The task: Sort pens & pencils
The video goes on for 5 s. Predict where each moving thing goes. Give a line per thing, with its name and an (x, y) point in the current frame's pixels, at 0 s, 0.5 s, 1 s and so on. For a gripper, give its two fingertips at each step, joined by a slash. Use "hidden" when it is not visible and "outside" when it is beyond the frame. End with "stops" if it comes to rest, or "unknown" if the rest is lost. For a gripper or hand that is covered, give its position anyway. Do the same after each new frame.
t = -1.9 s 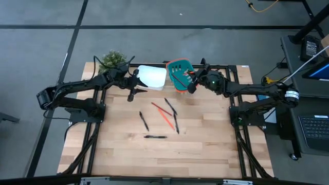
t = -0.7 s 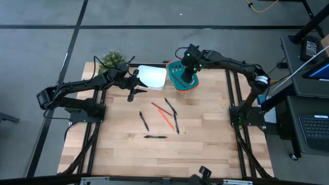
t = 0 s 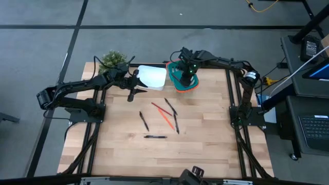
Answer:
robot's left gripper: (148, 88)/(147, 91) (148, 88)/(147, 91) (148, 88)/(147, 92) (148, 88)/(147, 92) (149, 89)/(148, 93) (150, 91)/(150, 95) (146, 99)/(146, 103) (146, 103)/(146, 107) stops
robot's right gripper: (183, 79)/(183, 78) (181, 80)/(182, 80) (181, 79)/(182, 78) (181, 79)/(181, 78) (179, 78)/(179, 76) (182, 90)/(182, 89) (178, 106)/(179, 104) (170, 118)/(171, 117) (165, 119)/(166, 117) stops

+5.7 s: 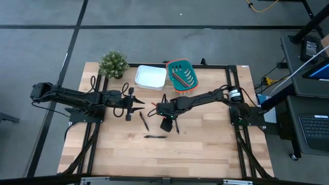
orange pencil: (166, 119) (166, 119) (166, 119) (166, 119) (167, 118) (167, 118) (168, 118) (169, 114) (169, 106) (169, 103) (174, 101)
black pen: (176, 123) (176, 123) (176, 123) (179, 121) (181, 119) stops
robot's right gripper: (165, 122)/(167, 118) (165, 123)/(167, 118) (166, 122)/(168, 117) (167, 120)/(168, 119) (168, 120)/(168, 120) (168, 121)/(168, 120) (168, 120)/(168, 119) (169, 115)/(169, 114) (170, 107)/(170, 107) (171, 104)/(171, 104) (174, 103)/(174, 102)

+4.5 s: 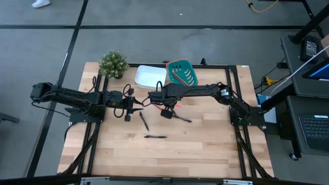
orange pencil: (169, 103) (174, 101) (177, 100) (178, 100) (182, 97) (183, 97) (183, 97) (182, 97) stops
robot's right gripper: (171, 104)/(171, 104) (174, 103)/(174, 102) (180, 100)/(180, 99) (185, 100)/(186, 97) (183, 101)/(184, 100) (182, 101)/(183, 99) (181, 101)/(182, 100) (179, 104)/(183, 99) (180, 101)/(183, 98) (180, 103)/(183, 99) (181, 102)/(182, 101)

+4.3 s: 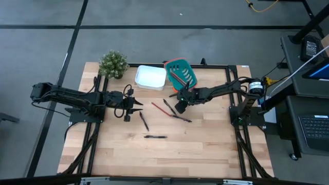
orange pencil: (181, 97) (181, 97) (180, 98) (180, 99) (180, 106) (187, 113) stops
robot's right gripper: (180, 102)/(184, 99) (181, 102)/(183, 100) (182, 102)/(182, 102) (183, 105)/(183, 105) (185, 111)/(185, 111) (193, 119)/(193, 118) (192, 117)/(193, 116) (190, 119)/(192, 116) (188, 119)/(192, 115) (187, 112)/(190, 108) (187, 114)/(189, 110)

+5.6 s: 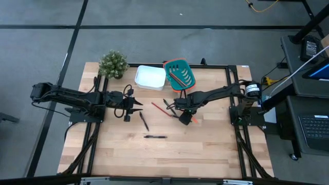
orange pencil: (189, 114) (189, 114) (188, 114) (188, 115) (188, 115) (188, 115) (186, 110) (185, 105) (183, 98) (184, 91) (183, 82)
robot's right gripper: (187, 116)/(190, 112) (187, 117)/(190, 113) (187, 116)/(189, 114) (188, 116)/(189, 114) (188, 116)/(188, 115) (187, 115)/(188, 114) (184, 113)/(185, 112) (183, 108)/(184, 107) (182, 100)/(183, 99) (183, 91)/(184, 90) (180, 81)/(181, 80)

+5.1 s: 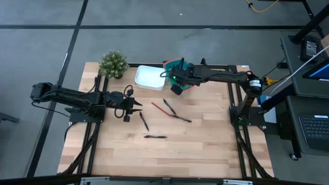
orange pencil: (183, 81) (182, 79) (181, 76) (181, 75) (181, 74) (181, 75) (179, 78) (178, 79) stops
robot's right gripper: (179, 79)/(180, 78) (181, 76)/(182, 75) (179, 73)/(180, 73) (178, 75)/(179, 74) (179, 73)/(180, 72) (181, 75)/(181, 75) (179, 76)/(180, 75) (179, 77)/(180, 76) (179, 78)/(181, 76) (180, 78)/(182, 75) (177, 75)/(179, 71)

